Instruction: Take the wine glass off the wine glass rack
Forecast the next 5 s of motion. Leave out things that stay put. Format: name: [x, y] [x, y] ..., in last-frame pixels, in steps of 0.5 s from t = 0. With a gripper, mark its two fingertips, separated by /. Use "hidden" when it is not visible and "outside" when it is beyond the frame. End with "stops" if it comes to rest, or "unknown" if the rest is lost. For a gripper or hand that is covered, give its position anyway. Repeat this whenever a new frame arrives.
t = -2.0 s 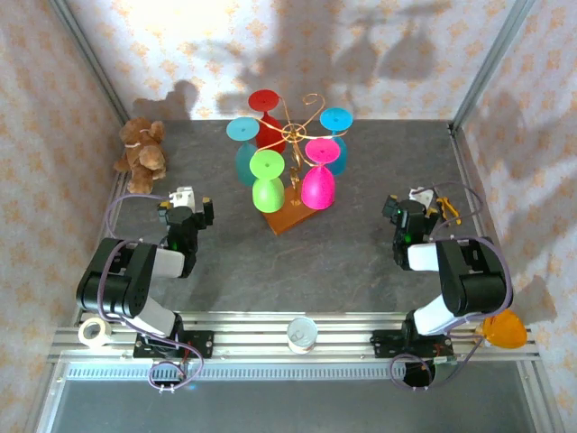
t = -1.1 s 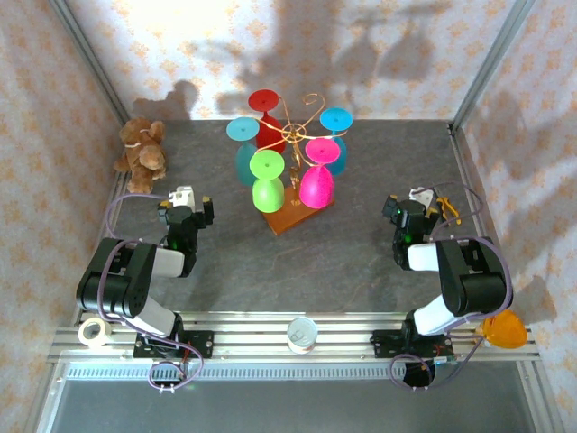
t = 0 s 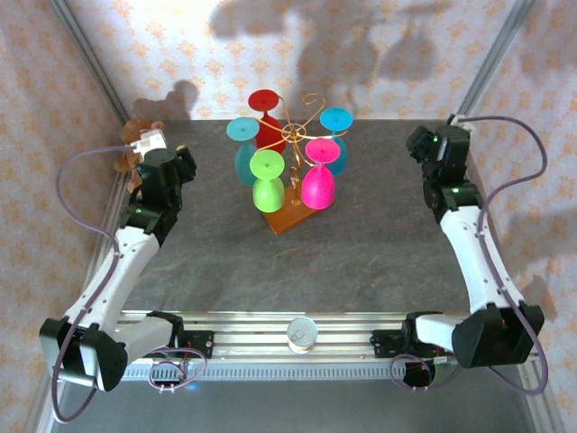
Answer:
pink wine glass: [319, 176] [319, 176] [318, 176] [318, 176] [320, 173] [321, 171] [318, 172] [312, 174] [312, 173] [320, 167] [329, 165]
robot's left gripper: [153, 160]/[179, 151] [166, 172]/[191, 164] [169, 174]/[194, 167] [169, 178]/[193, 171] stops
robot's right gripper: [421, 133]/[439, 144] [354, 137]/[366, 152] [341, 142]/[347, 154] [332, 146]/[336, 154] [334, 147]/[335, 149] [333, 144]/[333, 145] [334, 145]/[335, 146] [323, 154]/[323, 154] [323, 147]/[323, 147] [333, 142]/[334, 142] [341, 141]/[341, 142]

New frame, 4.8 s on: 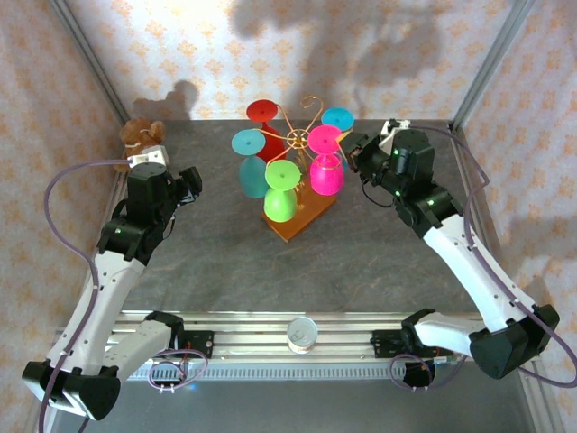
pink wine glass: [326, 162] [332, 168] [345, 172] [363, 193] [348, 230] [311, 261] [283, 262] [266, 256] [251, 251] [250, 247] [252, 244]
robot's left gripper: [165, 179]/[190, 171] [165, 179]/[191, 172] [165, 179]/[191, 172] [162, 189]/[186, 182] [166, 228]/[187, 221] [181, 261]/[199, 252] [196, 279]/[213, 267] [211, 285]/[224, 270] [218, 281]/[227, 267] [224, 272]/[225, 270] [229, 269]/[229, 269]
robot's right gripper: [340, 139]/[340, 139] [341, 144]/[342, 145] [359, 148]/[359, 148] [381, 167]/[382, 167] [356, 216]/[356, 216] [296, 258]/[296, 258] [257, 287]/[257, 287] [237, 285]/[237, 285] [225, 280]/[226, 279] stops

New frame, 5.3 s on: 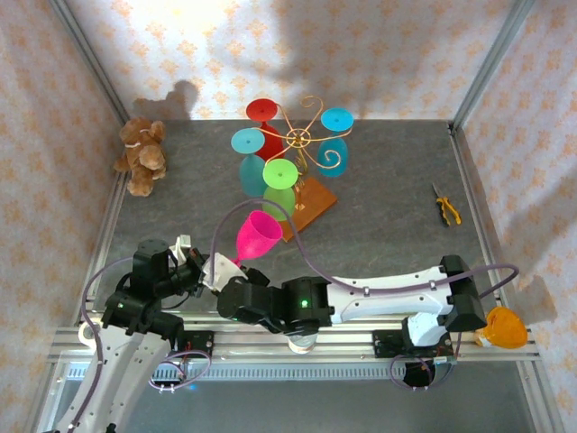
pink wine glass: [252, 242] [255, 241] [253, 244] [252, 243] [252, 243] [257, 243] [275, 247] [303, 247] [323, 242] [331, 235] [331, 236]
robot's left gripper: [226, 264]/[226, 264] [227, 258]/[227, 258] [228, 260]/[228, 260] [229, 259]/[229, 259] [230, 258]/[230, 258] [228, 259]/[231, 254] [223, 263]/[230, 251] [215, 263]/[226, 252] stops
robot's right gripper: [218, 281]/[223, 274] [222, 286]/[237, 268] [256, 246]/[279, 231] [253, 243]/[274, 232] [245, 247]/[253, 242] [248, 245]/[249, 244] [258, 245]/[258, 245] [291, 255]/[292, 254] [319, 239]/[320, 239] [322, 233]/[323, 233] [319, 233]/[323, 232]

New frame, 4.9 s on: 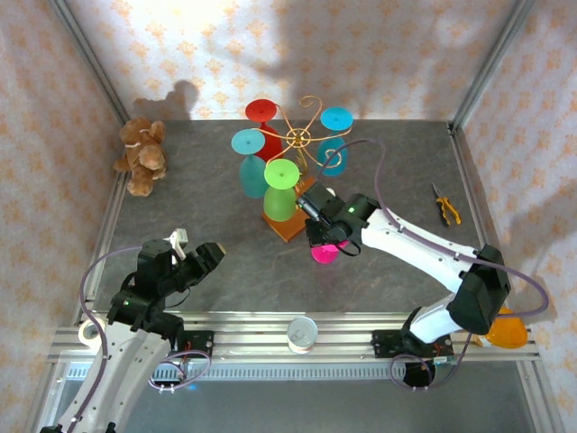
robot's left gripper: [212, 262]/[223, 251] [212, 262]/[223, 251] [213, 258]/[224, 247] [211, 230]/[222, 220] [193, 208]/[206, 197] [185, 201]/[200, 188] [197, 196]/[211, 184] [187, 197]/[202, 186] [182, 201]/[198, 189] stops
robot's right gripper: [319, 233]/[322, 232] [315, 233]/[326, 232] [317, 222]/[333, 221] [341, 212]/[361, 215] [376, 147]/[393, 162] [374, 114]/[384, 129] [367, 116]/[377, 131] [349, 107]/[359, 120] [347, 106]/[353, 114] [346, 108]/[351, 116] [344, 110]/[347, 115]

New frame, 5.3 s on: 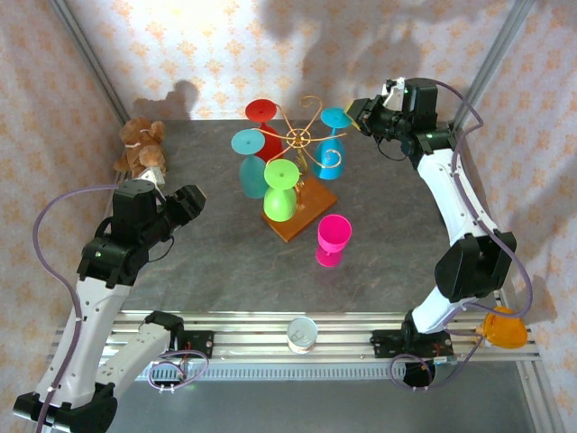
blue wine glass: [331, 146] [337, 143] [337, 140] [342, 140] [347, 143] [344, 145] [339, 140] [337, 130] [350, 126] [387, 129] [404, 170]
robot's left gripper: [183, 204]/[199, 193] [183, 204]/[199, 193] [183, 204]/[199, 193] [183, 204]/[200, 193] [183, 204]/[200, 193] [182, 204]/[198, 193] [181, 205]/[197, 194] [181, 205]/[197, 194] [181, 205]/[197, 194] [178, 207]/[196, 197] [174, 216]/[192, 206]
robot's right gripper: [345, 111]/[347, 113] [345, 109]/[346, 110] [344, 106]/[345, 106] [350, 106]/[350, 107] [354, 108]/[355, 109] [350, 110]/[350, 111] [338, 106]/[339, 106] [336, 93]/[336, 94] [346, 86]/[346, 86] [392, 91]/[392, 92] [404, 132]/[404, 132]

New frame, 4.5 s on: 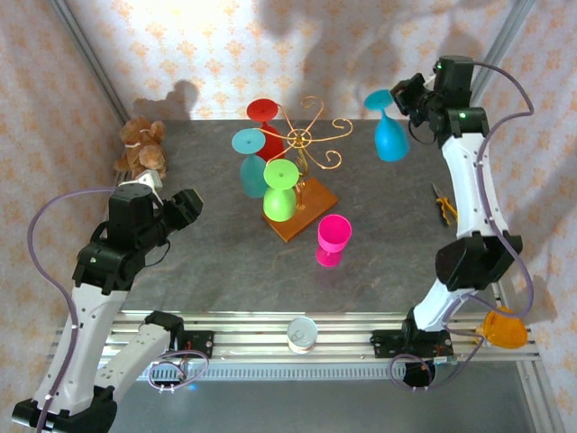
blue wine glass: [387, 129] [404, 170] [392, 230] [369, 249] [309, 259] [285, 259] [265, 258] [266, 248] [263, 242] [260, 239] [256, 237]
robot's left gripper: [178, 207]/[195, 197] [173, 216]/[192, 206] [172, 229]/[191, 220] [170, 251]/[189, 242] [178, 264]/[194, 253] [188, 280]/[201, 267] [199, 288]/[210, 271] [216, 283]/[220, 263] [221, 276]/[222, 257] [222, 273]/[222, 255] [223, 266]/[222, 252]
robot's right gripper: [392, 92]/[392, 92] [404, 133]/[404, 133] [388, 198]/[389, 198] [360, 220]/[360, 220] [286, 242]/[287, 242] [243, 258]/[244, 258] [232, 275]/[232, 274] [230, 272]/[230, 272] [230, 268]/[230, 267] [225, 267]/[225, 267] [220, 267]/[221, 267]

